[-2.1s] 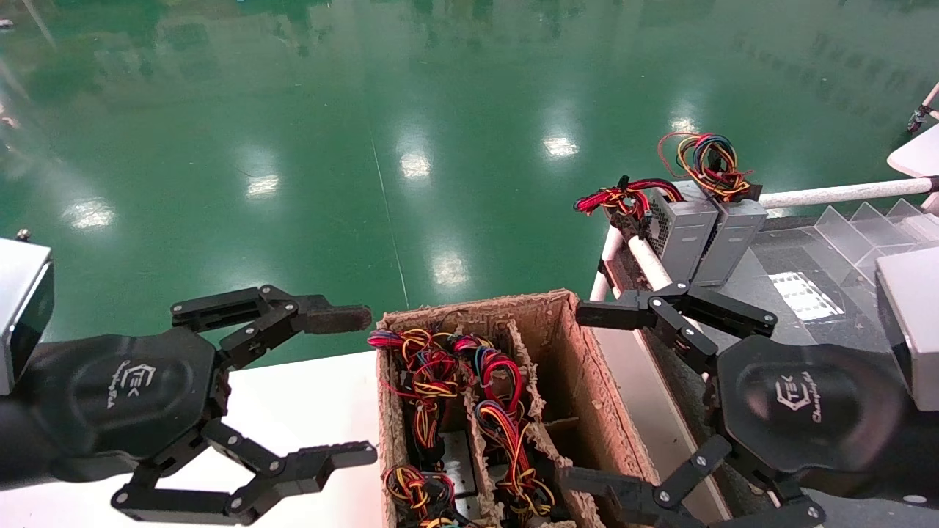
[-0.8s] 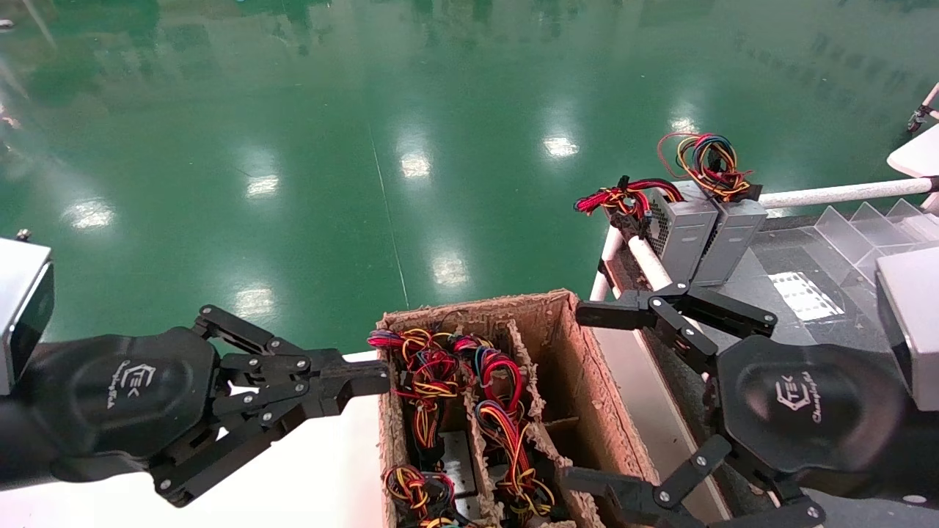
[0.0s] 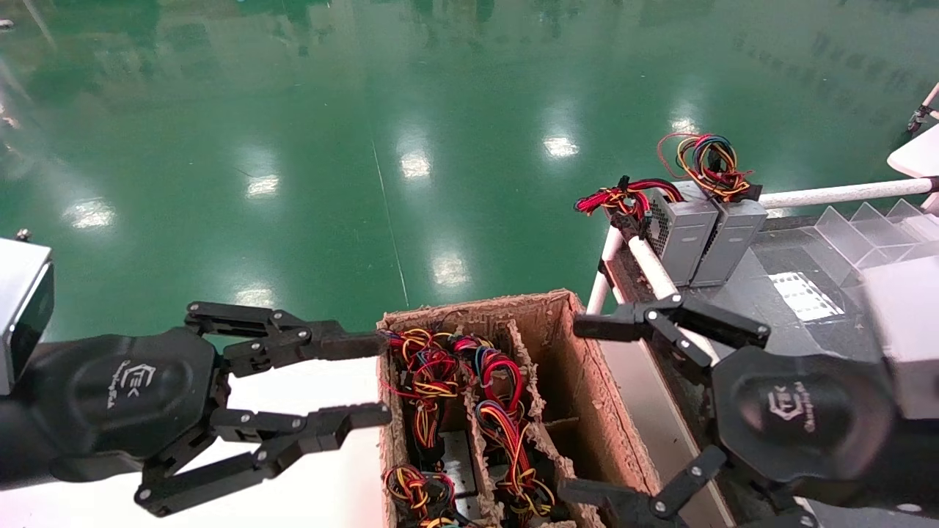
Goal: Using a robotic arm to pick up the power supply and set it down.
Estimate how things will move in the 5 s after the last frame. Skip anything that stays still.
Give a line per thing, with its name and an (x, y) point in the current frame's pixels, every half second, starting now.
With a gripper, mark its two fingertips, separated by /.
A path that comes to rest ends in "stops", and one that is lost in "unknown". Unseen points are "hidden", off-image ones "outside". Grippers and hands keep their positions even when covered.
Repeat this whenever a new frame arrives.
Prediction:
grey power supply with coloured cables: hidden hidden hidden hidden (475, 524) (488, 520) (520, 476) (580, 371) (659, 282) (802, 266) (872, 281)
robot's left gripper: (388, 401)/(388, 359) (376, 439)/(377, 330) (360, 466)/(364, 313) (356, 472)/(361, 309) stops
robot's right gripper: (567, 479)/(576, 358) outside/(555, 470) outside outside outside outside (526, 486)/(528, 474) (596, 320)/(598, 310) (719, 164)/(724, 155) (887, 126)/(894, 118) outside

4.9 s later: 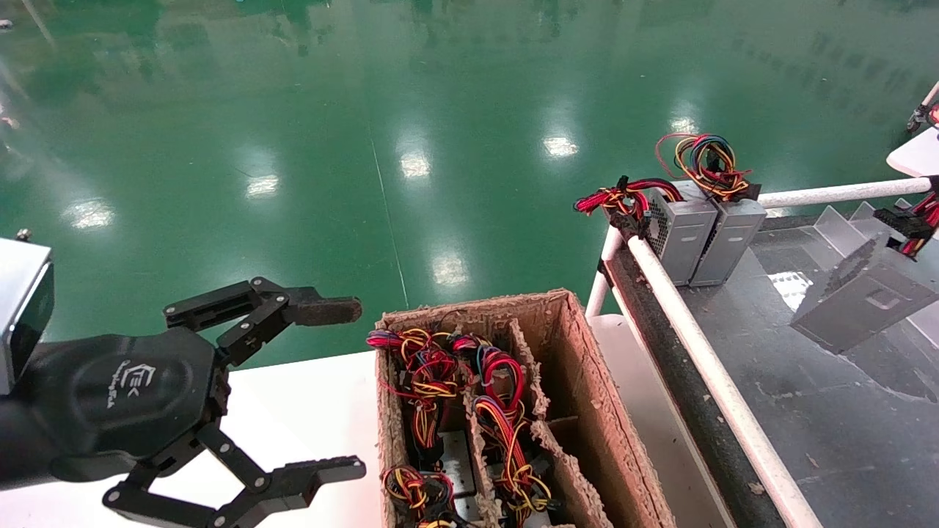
grey power supply with coloured cables: (870, 286) (873, 260) (850, 245) (798, 235) (779, 223) (773, 212) stops
robot's right gripper: outside outside (895, 136)/(902, 131) (836, 132)/(842, 127) (799, 120)/(804, 115) (776, 117)/(781, 112) (755, 129)/(760, 123) (747, 132)/(752, 126) (749, 139)/(761, 124) (757, 126)/(790, 92) (748, 98)/(801, 49)

